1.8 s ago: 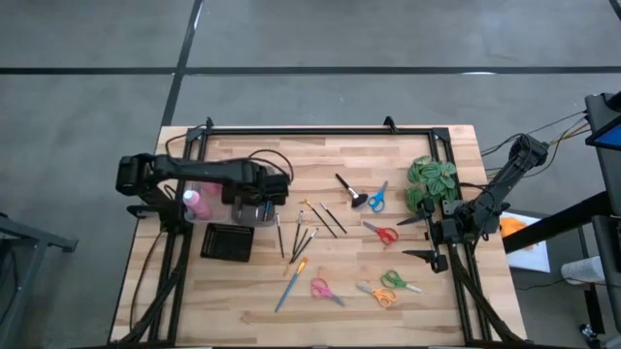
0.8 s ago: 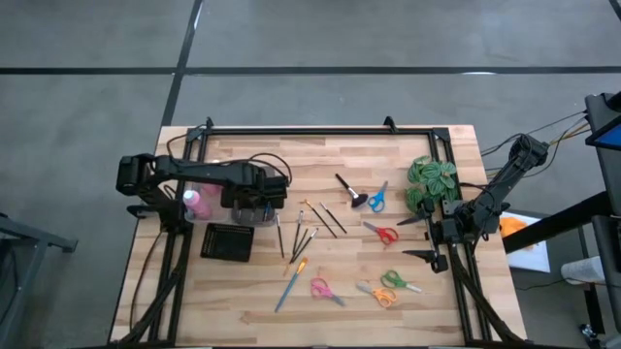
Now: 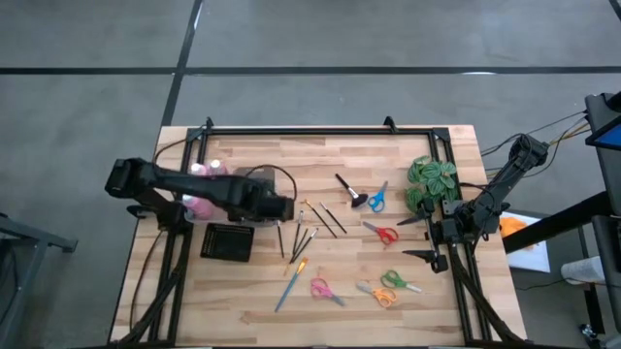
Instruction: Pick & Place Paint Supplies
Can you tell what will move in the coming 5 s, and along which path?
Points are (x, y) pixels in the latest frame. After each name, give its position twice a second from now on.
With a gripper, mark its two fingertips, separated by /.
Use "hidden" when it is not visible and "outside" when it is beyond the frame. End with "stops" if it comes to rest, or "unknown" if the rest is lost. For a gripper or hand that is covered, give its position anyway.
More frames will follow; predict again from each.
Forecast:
robot's left gripper: (267, 213)/(274, 213) (273, 232)/(279, 230) (274, 243)/(280, 241) (275, 244)/(282, 242) (275, 243)/(282, 242) (275, 244)/(281, 242) (275, 244)/(281, 242) (275, 243)/(281, 245) (274, 245)/(279, 248) stops

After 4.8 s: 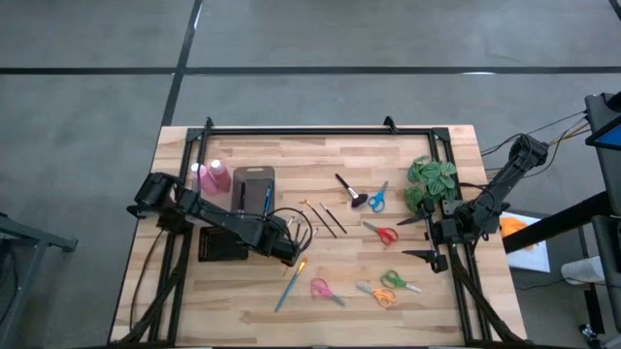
black brush with silver ferrule: (284, 236) (284, 236) (287, 234) (278, 218) (269, 201) (261, 186) (259, 190) (260, 197) stops
robot's left gripper: (276, 247)/(276, 247) (276, 247)/(277, 247) (281, 245)/(281, 245) (279, 231)/(280, 231) (260, 213)/(260, 213) (256, 197)/(256, 197) (254, 201)/(254, 201) (255, 206)/(255, 206) (254, 206)/(258, 206) (254, 205)/(258, 205) (264, 216)/(268, 217)

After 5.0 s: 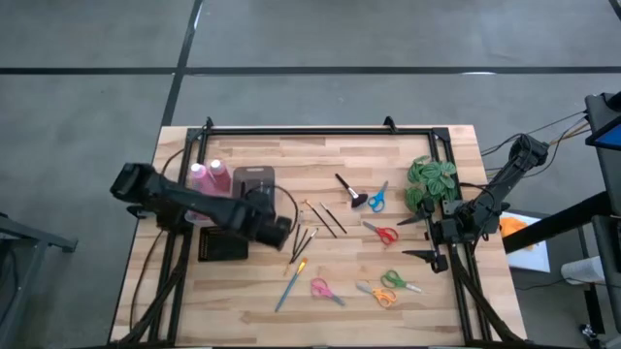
blue brush with orange bristles: (291, 285) (291, 285) (291, 285) (291, 285) (291, 285) (290, 284) (286, 280) (286, 279) (281, 278) (276, 276) hidden
robot's left gripper: (264, 216)/(268, 217) (265, 250)/(275, 254) (268, 273)/(277, 280) (281, 283)/(289, 290) (284, 282)/(292, 291) (281, 281)/(288, 289) (282, 282)/(284, 284) (283, 283)/(283, 283) (284, 284)/(284, 284) (284, 284)/(284, 284) (272, 287)/(272, 287)

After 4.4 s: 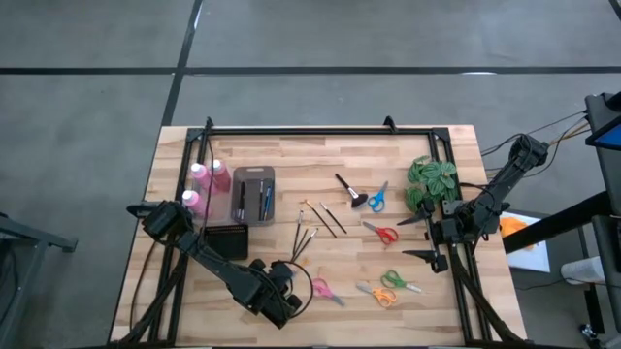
blue brush with orange bristles: (276, 276) hidden hidden hidden hidden (263, 277) stops
black brush with silver ferrule: (305, 245) (306, 249) (308, 253) (310, 257) (312, 262) stops
robot's left gripper: (284, 283)/(284, 284) (277, 286)/(277, 287) (256, 286)/(256, 286) (255, 279)/(255, 279) (255, 278)/(259, 279) (255, 277)/(261, 279) (259, 262)/(264, 264) (261, 261)/(267, 264) (261, 262)/(267, 265) stops

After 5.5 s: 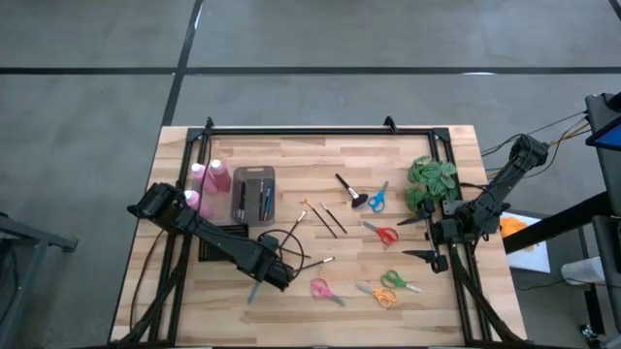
blue brush with orange bristles: (263, 276) (263, 276) (266, 274) (258, 227) (252, 196) stops
robot's left gripper: (265, 265)/(266, 266) (266, 265)/(267, 266) (269, 264)/(270, 264) (272, 233)/(273, 234) (257, 190)/(258, 190) (251, 180)/(252, 180) (248, 190)/(249, 190) (246, 184)/(248, 184) (248, 183)/(249, 183) (247, 183)/(253, 183) (252, 187)/(258, 188)

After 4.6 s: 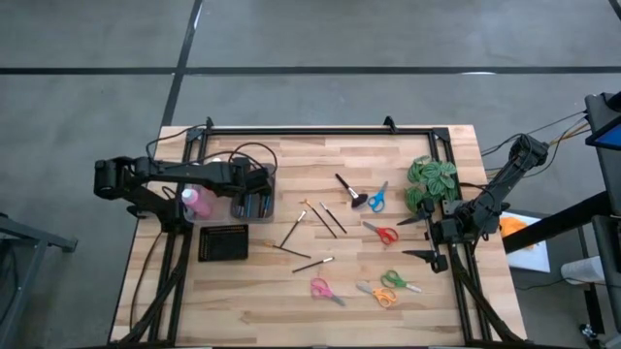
robot's left gripper: (247, 183)/(253, 183) (255, 188)/(261, 189) (271, 205)/(275, 208) (279, 236)/(280, 242) (274, 245)/(274, 252) (275, 244)/(274, 250) (278, 242)/(277, 248) (278, 244)/(278, 251) (281, 251)/(280, 258) (284, 247)/(284, 254) (290, 241)/(290, 247)

